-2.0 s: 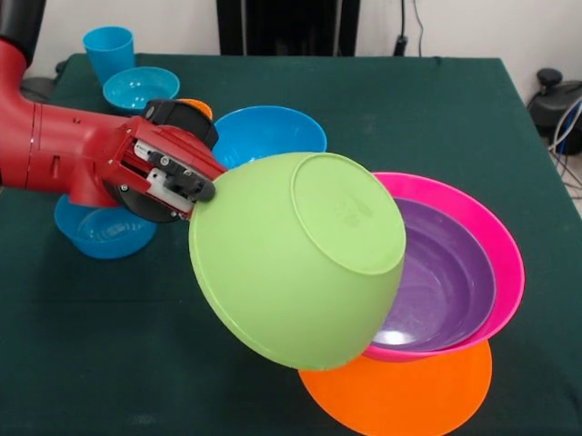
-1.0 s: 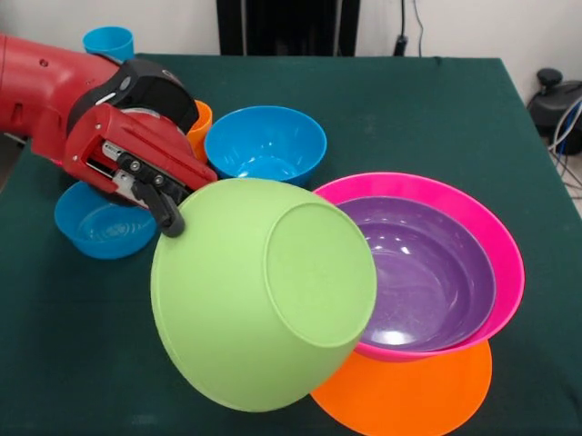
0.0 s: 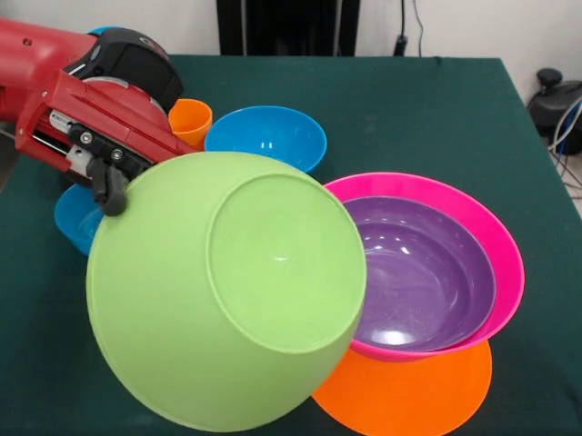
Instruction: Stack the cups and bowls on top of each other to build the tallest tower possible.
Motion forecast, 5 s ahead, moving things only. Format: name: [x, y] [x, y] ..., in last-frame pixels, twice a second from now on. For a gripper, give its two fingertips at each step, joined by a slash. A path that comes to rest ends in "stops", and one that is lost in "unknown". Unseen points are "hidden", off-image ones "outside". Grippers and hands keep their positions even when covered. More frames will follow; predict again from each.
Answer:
light green bowl: [226, 291] [220, 283] [338, 277] [544, 263] [580, 244] [567, 217] [525, 156] [479, 122] [441, 154] [416, 184] [406, 189]
robot gripper: [115, 208]/[118, 213] [92, 195]/[96, 201] [204, 195]/[206, 201] [426, 195]/[421, 200] [500, 191]/[495, 195] [474, 171]/[470, 175] [432, 111]/[428, 117] [391, 77]/[388, 83] [360, 111]/[357, 117] [343, 143]/[341, 148] [334, 148]/[331, 152]

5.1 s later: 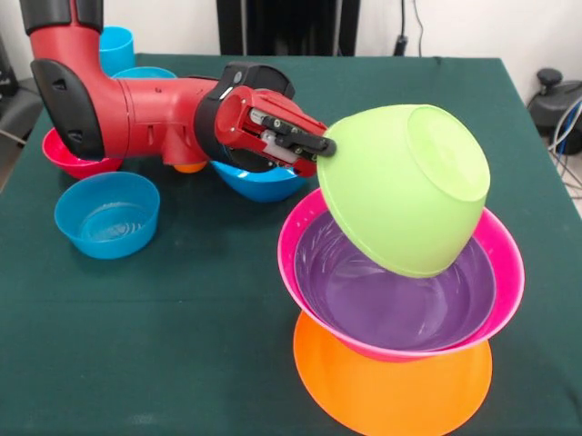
light green bowl: [404, 190] [386, 201] [365, 219] [362, 228] [372, 236] [378, 246] [380, 256] [405, 263] [425, 263] [427, 261] [422, 260]
large pink bowl: [401, 266] [401, 266] [401, 266] [401, 266] [401, 266] [403, 267] [407, 270] [414, 274] [416, 274] [412, 274] [407, 273]
purple bowl: [395, 274] [395, 274] [395, 274] [395, 274] [395, 275] [397, 276] [401, 278] [408, 282] [409, 282] [406, 282] [400, 282]
robot gripper: [332, 148]/[329, 153] [315, 157]/[313, 162] [293, 171]/[291, 175] [289, 178]/[288, 183] [299, 184]/[297, 189] [303, 195]/[301, 200] [302, 204]/[300, 209] [323, 206]/[322, 210] [343, 207]/[341, 212] stops

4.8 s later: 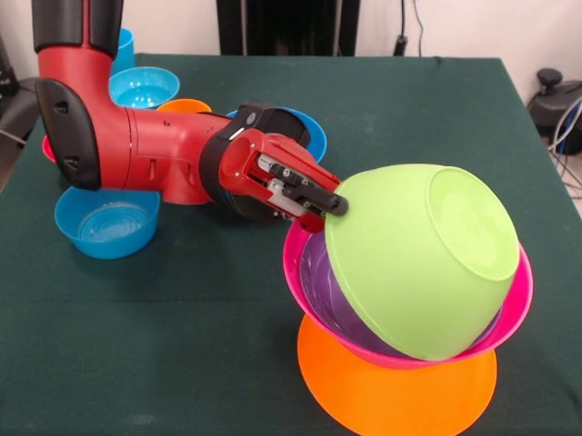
light green bowl: [422, 260] [421, 260] [419, 260] [420, 258] [428, 252] [451, 239] [468, 234] [463, 235] [449, 237] [441, 238] [438, 238]
robot gripper: [343, 207]/[340, 212] [343, 206]/[340, 211] [341, 207]/[338, 212] [340, 206]/[337, 211] [349, 199]/[346, 203] [372, 186]/[369, 191] [391, 181]/[388, 186] [388, 183]/[385, 187] [376, 186]/[374, 191] [371, 188]/[368, 192] [368, 188]/[365, 193]

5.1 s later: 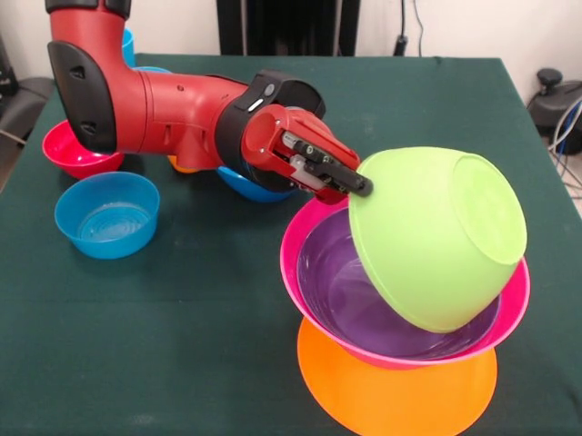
light green bowl: [437, 238] [397, 249] [380, 249] [384, 245] [370, 226] [368, 221] [402, 246] [444, 274] [437, 276] stops
large pink bowl: [405, 273] [404, 273] [403, 273] [403, 273] [403, 273] [403, 273] [411, 275] [423, 277] stops
purple bowl: [398, 282] [397, 282] [397, 282] [397, 282] [397, 282] [398, 282] [408, 284] [418, 288] stops
robot gripper: [367, 188]/[365, 193] [345, 177]/[356, 203] [336, 176]/[348, 202] [333, 172]/[345, 199] [338, 155]/[349, 183] [344, 165]/[354, 192] [341, 194]/[369, 223] [342, 205]/[396, 239] [354, 199]/[409, 233] [354, 178]/[409, 213] [343, 158]/[389, 194]

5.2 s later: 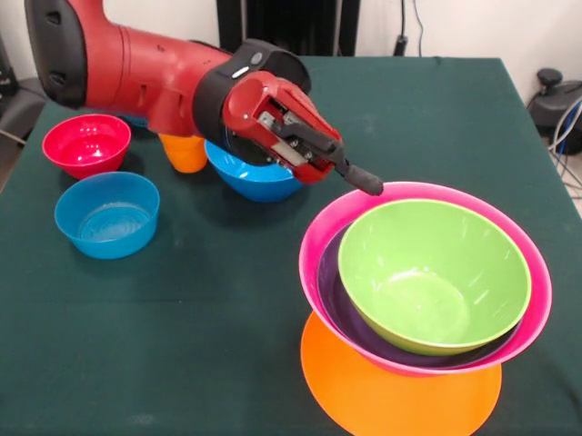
robot gripper: [337, 153]/[378, 189] [388, 100]/[405, 133] [467, 13]/[477, 25] outside outside outside outside [356, 3]/[338, 7] [339, 19]/[318, 29] [314, 40]/[294, 49] [296, 52]/[275, 59]

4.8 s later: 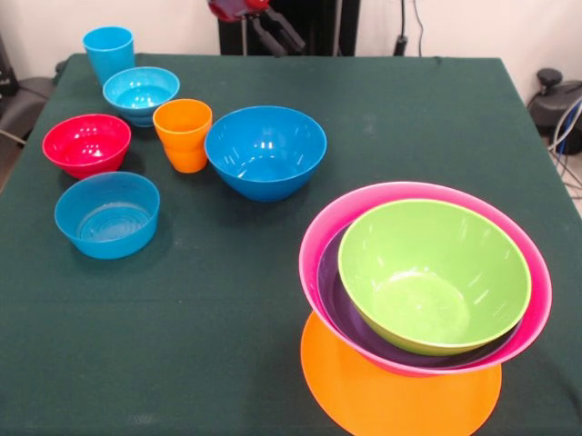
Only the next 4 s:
robot gripper: [301, 48]/[281, 55] [283, 61]/[262, 67] [269, 78]/[246, 82] [268, 97]/[242, 100] [270, 118]/[239, 120] [273, 144]/[238, 145] [287, 166]/[252, 169] [299, 178]/[264, 180] [297, 179]/[262, 180]

